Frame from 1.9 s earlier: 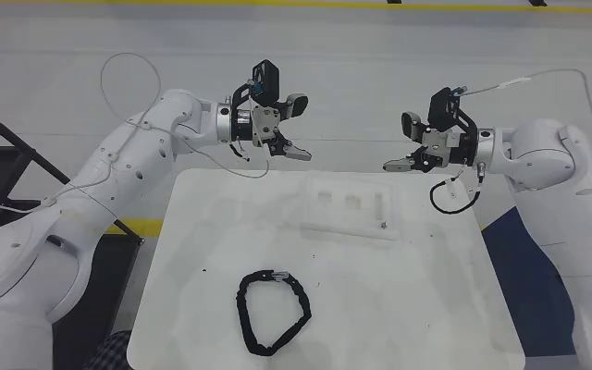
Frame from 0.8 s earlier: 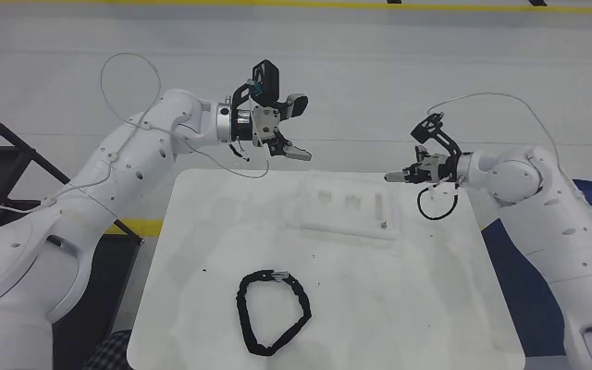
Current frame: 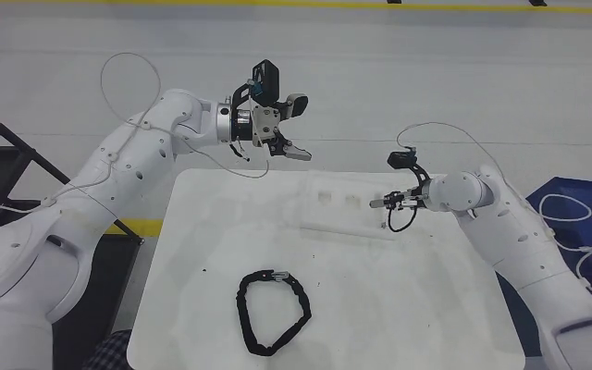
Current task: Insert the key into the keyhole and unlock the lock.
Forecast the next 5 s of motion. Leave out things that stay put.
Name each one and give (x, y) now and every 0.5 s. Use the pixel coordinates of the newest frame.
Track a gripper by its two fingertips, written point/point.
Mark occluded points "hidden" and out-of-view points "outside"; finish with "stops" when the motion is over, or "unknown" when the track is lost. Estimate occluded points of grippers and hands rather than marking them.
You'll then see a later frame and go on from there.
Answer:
small silver key: (384, 226) (384, 226) hidden hidden hidden hidden hidden hidden hidden (356, 205) (355, 205)
robot's right gripper: (369, 204)/(406, 199) (370, 208)/(407, 202) (363, 222)/(405, 212) (364, 226)/(397, 221) (372, 224)/(392, 221) (375, 225)/(387, 223) (380, 225)/(384, 224) (384, 219)/(385, 218) (376, 210)/(377, 210) (357, 204)/(357, 205) (356, 202)/(357, 203)

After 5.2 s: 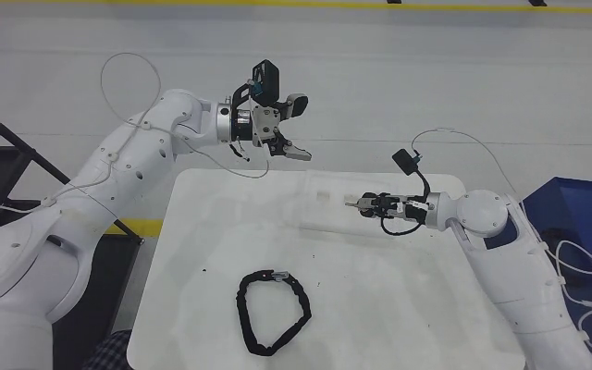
small silver key: (354, 204) (354, 204) (354, 204) (354, 204) (354, 204) (354, 204) (354, 204) (354, 204) (354, 204) (352, 209) (348, 219)
black chain lock: (273, 311) (273, 311) (273, 311) (273, 311) (273, 311) (273, 311) (273, 311) (273, 311) (275, 309) (281, 295) (296, 268)
robot's left gripper: (307, 102)/(310, 162) (299, 152)/(298, 206) (301, 200)/(292, 251) (298, 226)/(287, 275) (298, 226)/(287, 275) (286, 247)/(271, 297) (280, 254)/(264, 304) (281, 254)/(270, 298) (283, 274)/(282, 278) (292, 257)/(292, 259) (307, 231)/(307, 233)
robot's right gripper: (356, 202)/(357, 203) (356, 202)/(357, 203) (356, 202)/(357, 203) (356, 202)/(357, 203) (356, 202)/(357, 203) (356, 202)/(357, 203) (356, 202)/(357, 203) (356, 202)/(357, 203) (356, 202)/(357, 203) (356, 202)/(357, 203) (343, 223)/(344, 223)

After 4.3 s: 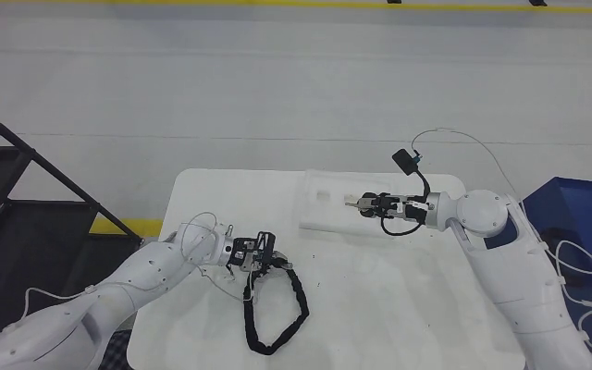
small silver key: (354, 204) (350, 215) (345, 225) (344, 231) (345, 234) (346, 237) stops
black chain lock: (276, 305) (290, 279) (305, 252) (313, 244) (317, 247) (320, 251) (322, 255) stops
robot's left gripper: (286, 265)/(286, 267) (301, 242)/(301, 243) (317, 225)/(317, 227) (322, 225)/(322, 227) (327, 230)/(327, 232) (333, 235)/(333, 237) (334, 237)/(334, 239) stops
robot's right gripper: (356, 202)/(357, 203) (346, 217)/(347, 217) (344, 226)/(345, 226) (345, 225)/(346, 225) (346, 238)/(347, 237) stops

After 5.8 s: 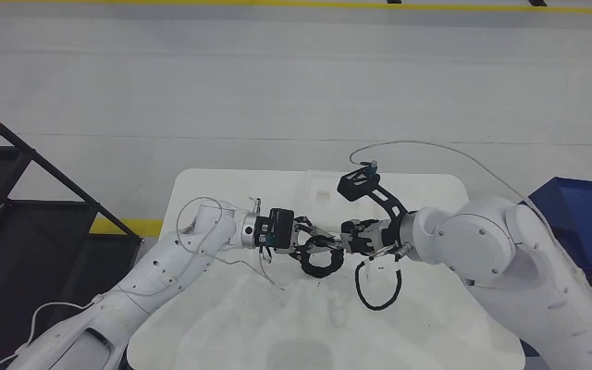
small silver key: (342, 240) (335, 228) (332, 223) (332, 225) (331, 227) (331, 229) (331, 231) (330, 235) (325, 246) (319, 262) (316, 266)
black chain lock: (322, 256) (313, 250) (307, 246) (305, 247) (303, 248) (304, 252) (310, 258) (309, 260) (301, 263) stops
robot's left gripper: (335, 242)/(335, 244) (328, 232)/(327, 235) (319, 226)/(319, 228) (318, 227)/(318, 229) (319, 230)/(319, 232) (320, 232)/(320, 234) (321, 232)/(321, 234) (319, 234)/(319, 236) (308, 245)/(308, 247) (303, 257)/(302, 262) (302, 202)/(299, 252)
robot's right gripper: (339, 237)/(340, 236) (324, 234)/(350, 214) (330, 260)/(354, 211) (330, 262)/(353, 203) (331, 260)/(345, 200) (330, 239)/(336, 214) (327, 230)/(327, 229) (321, 244)/(335, 209) (334, 250)/(359, 191) (336, 250)/(359, 194) (338, 246)/(351, 190)

